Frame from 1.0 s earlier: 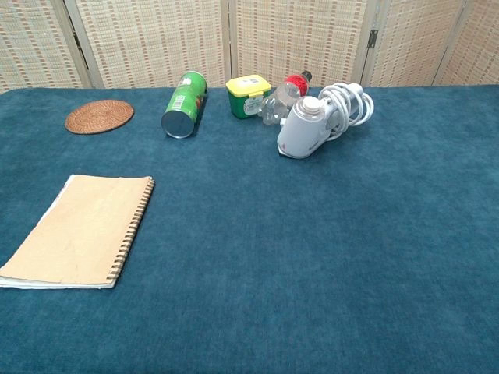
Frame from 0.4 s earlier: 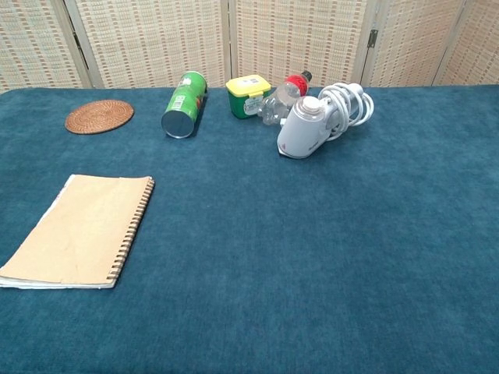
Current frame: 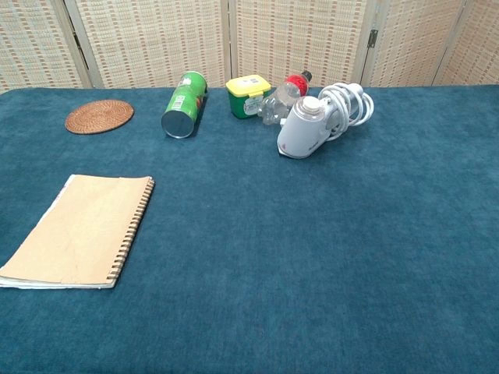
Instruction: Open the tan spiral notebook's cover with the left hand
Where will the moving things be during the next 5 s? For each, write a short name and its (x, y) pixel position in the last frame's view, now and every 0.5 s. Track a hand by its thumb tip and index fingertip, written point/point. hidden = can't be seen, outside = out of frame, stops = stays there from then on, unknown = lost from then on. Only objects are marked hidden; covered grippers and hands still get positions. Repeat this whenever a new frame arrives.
tan spiral notebook: (82, 231) (82, 231) (82, 231) (87, 230) (111, 225) (130, 218) (138, 213) (132, 214) (104, 221) (93, 230) (132, 237)
left robot hand: outside (0, 223)/(22, 167) (3, 238)/(47, 183) (35, 242)/(73, 187) (59, 240)/(95, 187) (80, 230)/(112, 185) (92, 214)/(126, 186) (95, 192)/(115, 195) (88, 181)/(105, 194) (129, 175)/(133, 203) (202, 223)/(256, 185)

